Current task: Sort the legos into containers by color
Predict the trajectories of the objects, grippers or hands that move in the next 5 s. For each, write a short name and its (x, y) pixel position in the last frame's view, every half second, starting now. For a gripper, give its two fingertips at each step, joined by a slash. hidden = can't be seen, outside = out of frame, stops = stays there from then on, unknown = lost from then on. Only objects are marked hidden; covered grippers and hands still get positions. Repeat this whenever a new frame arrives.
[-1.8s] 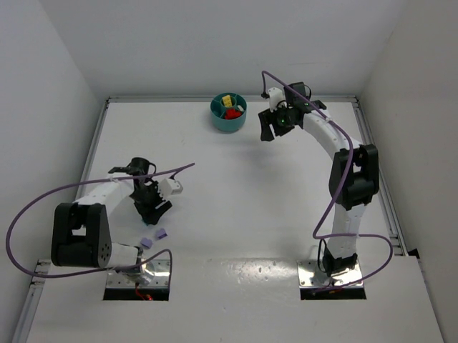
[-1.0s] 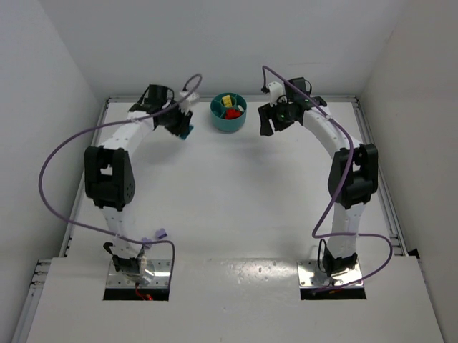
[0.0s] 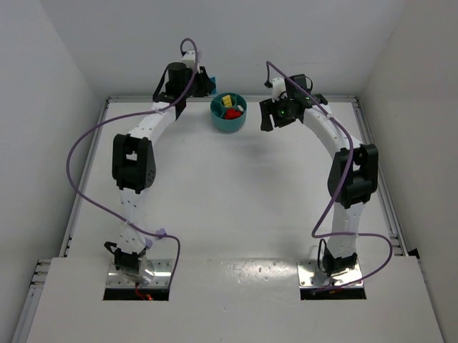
teal lego brick: (213, 86) (213, 97) (216, 108) (217, 109) hidden (217, 113) stops
robot's left gripper: (210, 85)/(215, 85) (210, 95)/(214, 95) (214, 104)/(219, 104) (215, 105)/(220, 105) (214, 107)/(228, 106) (209, 87)/(221, 88) (185, 96)/(203, 93) (188, 107)/(205, 104) (194, 119)/(211, 118) (202, 122)/(218, 125) (217, 123)/(227, 135)

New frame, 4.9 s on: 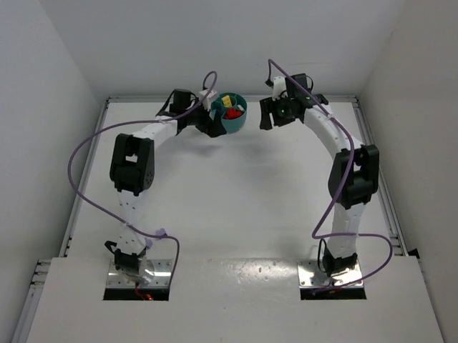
teal lego brick: (217, 113) (217, 113) (217, 113) hidden hidden hidden hidden hidden hidden hidden (240, 116)
robot's left gripper: (213, 122)/(226, 132) (200, 125)/(211, 138) (185, 118)/(199, 127) (217, 109)/(229, 117) (223, 110)/(238, 112) (221, 110)/(239, 113) (225, 111)/(243, 116) (223, 114)/(241, 118) (229, 117)/(246, 121) (246, 108)/(260, 114) (224, 83)/(241, 89)
robot's right gripper: (261, 127)/(275, 122) (251, 110)/(265, 107) (235, 118)/(248, 116) (243, 114)/(259, 112) (261, 103)/(279, 102) (265, 105)/(283, 104) (266, 106)/(284, 105) (266, 107)/(284, 106) (266, 109)/(284, 108) (264, 110)/(282, 109) (257, 107)/(273, 107)

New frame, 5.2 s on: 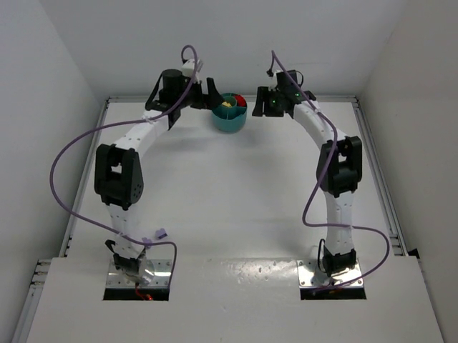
robot's left gripper: (205, 95)/(223, 99) (169, 132)/(185, 145) (158, 199)/(159, 220) (170, 219)/(170, 240) (162, 221)/(166, 241) (160, 224)/(164, 242) (161, 230)/(164, 240) (168, 217)/(170, 222) (212, 116)/(216, 120) (215, 107)/(220, 109) (217, 107)/(222, 109)
robot's right gripper: (254, 114)/(265, 114) (248, 118)/(258, 118) (260, 132)/(270, 130) (264, 137)/(274, 135) (265, 137)/(275, 134) (264, 135)/(275, 132) (264, 135)/(275, 132) (263, 131)/(277, 127) (268, 122)/(288, 120) (273, 118)/(293, 117) (274, 117)/(294, 116)

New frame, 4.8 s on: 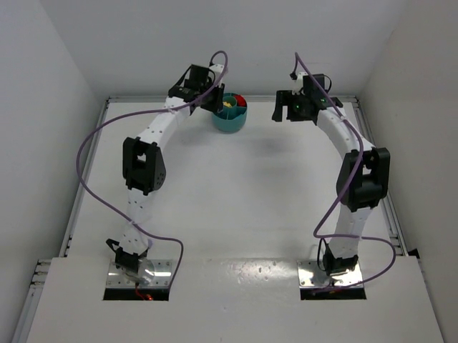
robot's left gripper: (217, 105)/(222, 107) (211, 105)/(228, 110) (182, 97)/(200, 108) (143, 200)/(140, 222) (154, 222)/(146, 241) (157, 226)/(147, 242) (155, 228)/(142, 243) (155, 228)/(143, 242) (155, 231)/(144, 245) (163, 230)/(152, 246) (165, 235)/(158, 243)
robot's right gripper: (274, 117)/(294, 117) (273, 118)/(293, 117) (271, 119)/(290, 117) (268, 132)/(284, 129) (267, 133)/(283, 129) (268, 134)/(284, 131) (268, 133)/(284, 130) stops

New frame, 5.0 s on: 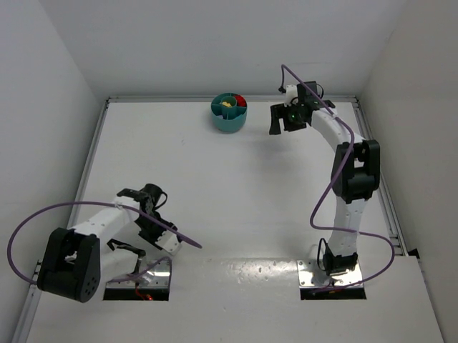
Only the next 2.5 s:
robot's left gripper: (164, 235)/(158, 242) (196, 162)/(196, 170) (226, 98)/(230, 104) (226, 102)/(231, 107) (222, 102)/(227, 107) (215, 100)/(227, 111)

